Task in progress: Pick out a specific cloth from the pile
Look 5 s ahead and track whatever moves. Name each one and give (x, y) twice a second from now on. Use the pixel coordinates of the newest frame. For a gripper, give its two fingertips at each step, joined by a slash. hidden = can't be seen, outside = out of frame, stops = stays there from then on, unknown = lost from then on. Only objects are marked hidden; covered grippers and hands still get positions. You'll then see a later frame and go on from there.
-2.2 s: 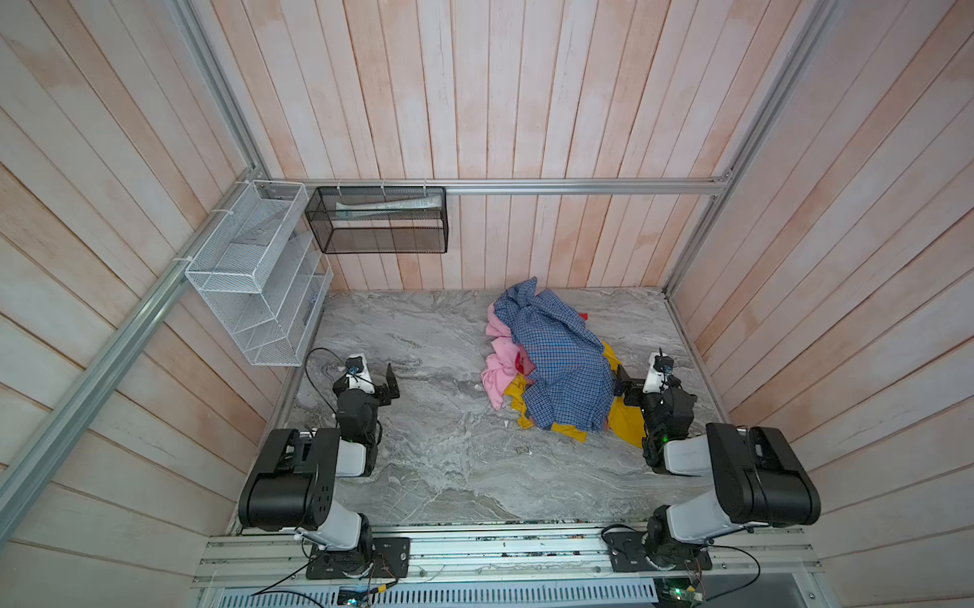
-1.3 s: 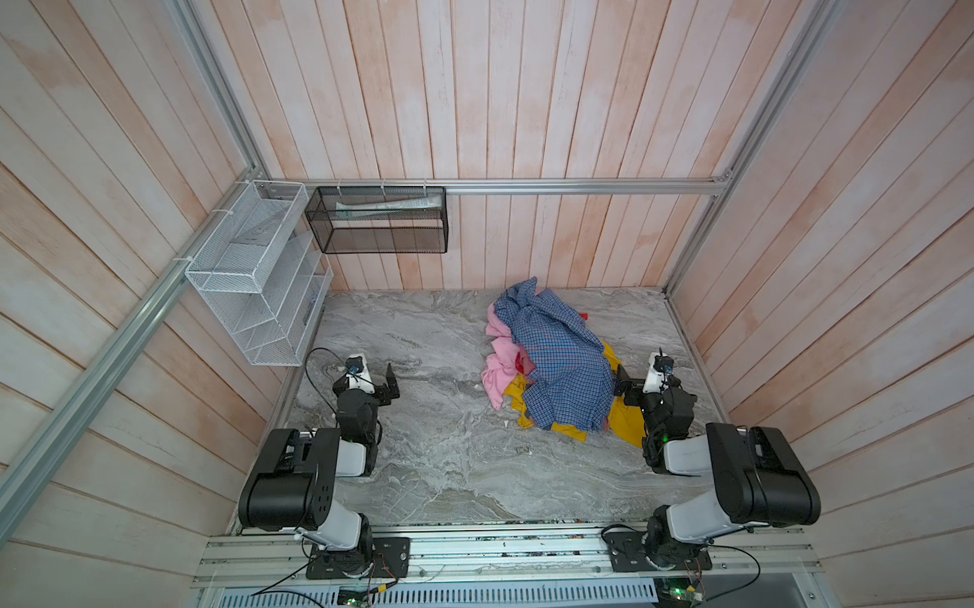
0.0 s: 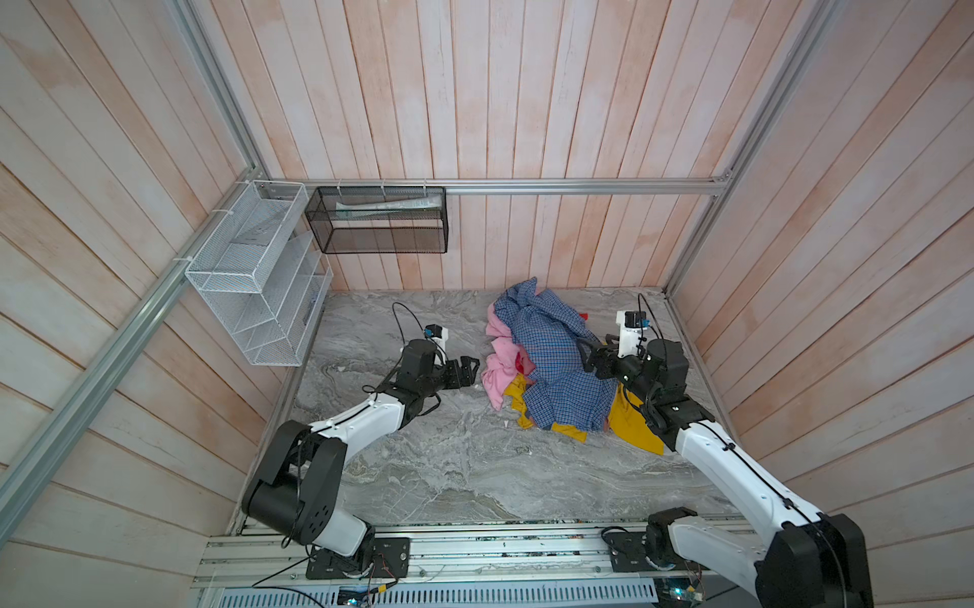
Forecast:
pink cloth: (504, 357) (504, 357) (503, 357) (502, 356) (507, 339) (514, 331) (517, 318) (514, 308) (498, 302) (468, 313) (448, 324)
left gripper: (466, 357)/(479, 362) (498, 345)/(508, 357) (499, 349)/(505, 354) (499, 342)/(504, 347) (520, 320)/(525, 324) (533, 303)/(538, 308) (530, 285)/(536, 289) (522, 262)/(529, 266) (502, 222)/(510, 227) (474, 182)/(482, 186) (432, 154)/(442, 158)

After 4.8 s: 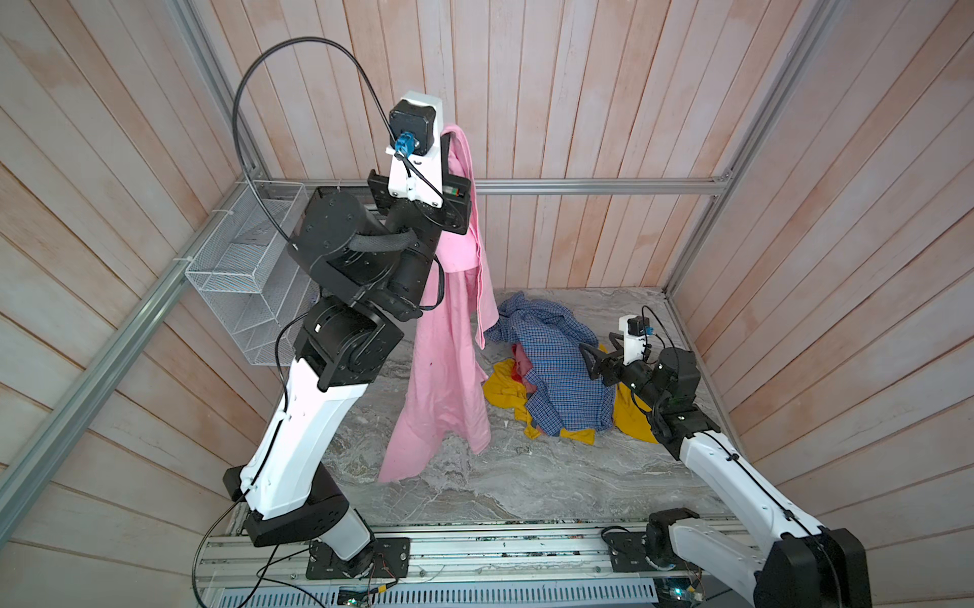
pink cloth: (444, 331) (446, 323) (419, 350) (424, 362) (430, 368) (427, 371) stops
left gripper: (449, 157)/(458, 160) (408, 174)/(417, 176) (390, 254)/(398, 256) (435, 297)/(441, 299) (468, 332)/(478, 335) (473, 372)/(483, 376) (470, 386)/(481, 392) (469, 378)/(477, 383) (478, 357)/(488, 363) (476, 369)/(486, 375) (467, 366)/(475, 369)

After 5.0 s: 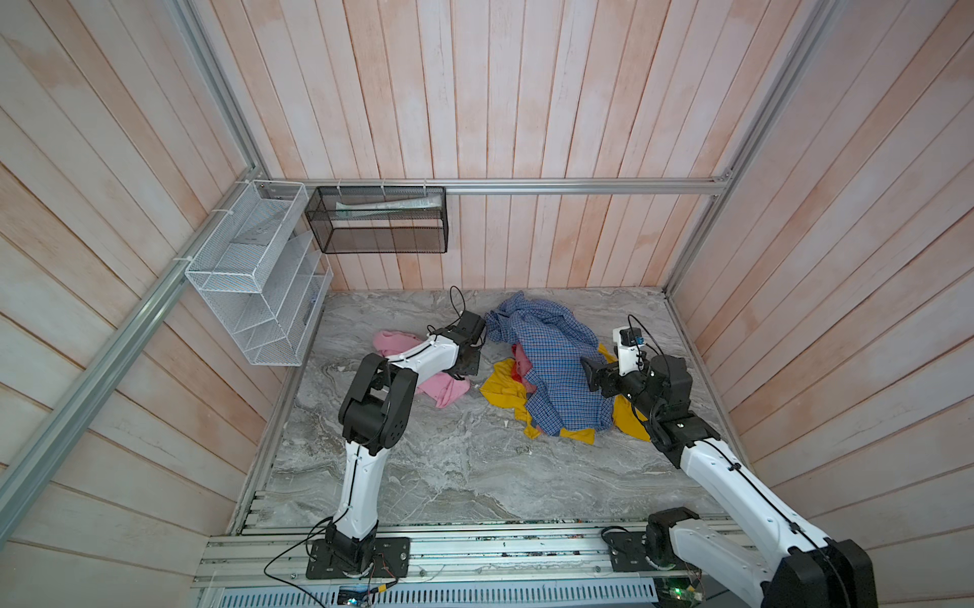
pink cloth: (422, 366) (421, 365) (430, 350) (448, 320) (410, 317) (411, 343) (412, 324) (415, 336) stops
left gripper: (467, 366)/(475, 369) (453, 351)/(459, 354) (440, 301)/(446, 304) (417, 255)/(423, 258) (395, 235)/(403, 238) (403, 278)/(409, 281) (405, 263)/(411, 266) (411, 322)/(418, 326) (406, 353)/(417, 356) (429, 361)/(441, 364) (428, 355)/(436, 358)

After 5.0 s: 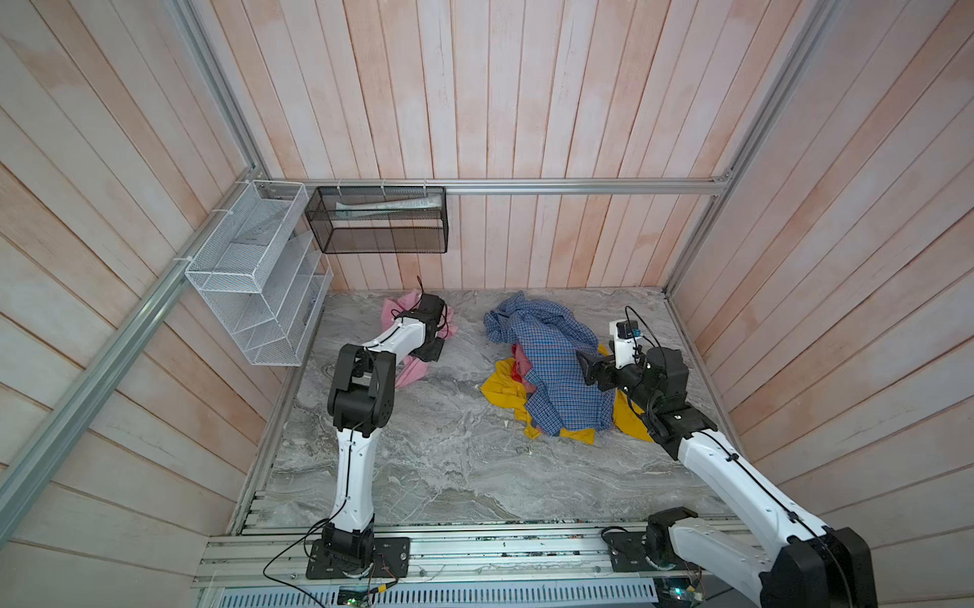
pink cloth: (414, 334) (408, 360) (414, 352) (417, 348) (416, 351) (416, 351) (414, 351) (385, 340) (382, 332) (378, 333) (372, 333)
left gripper: (428, 354)/(435, 357) (419, 397)/(426, 400) (427, 351)/(434, 354) (430, 337)/(439, 341) (438, 360)/(452, 365) (435, 359)/(447, 362) (435, 356)/(443, 359) (398, 317)/(404, 319) (399, 315)/(405, 316) (402, 327)/(411, 329) (402, 327)/(417, 328)

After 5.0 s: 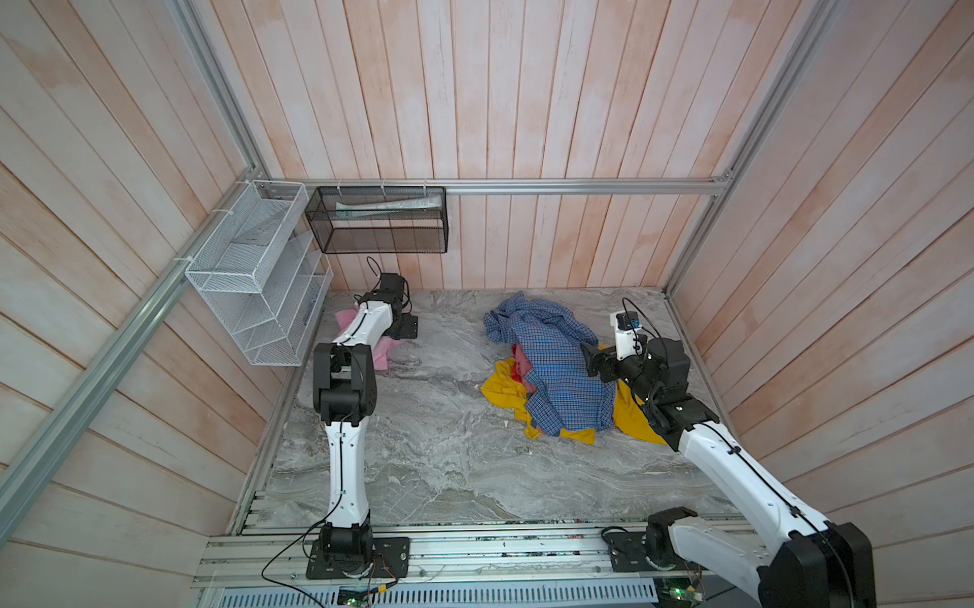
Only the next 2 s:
left gripper: (402, 327)/(417, 328) (397, 306)/(414, 307) (385, 377)/(409, 377) (371, 368)/(398, 367) (364, 362)/(391, 362)
right gripper: (581, 344)/(610, 334) (607, 353)/(633, 348) (627, 377)/(654, 377) (630, 371)/(658, 371) (624, 363)/(652, 363)

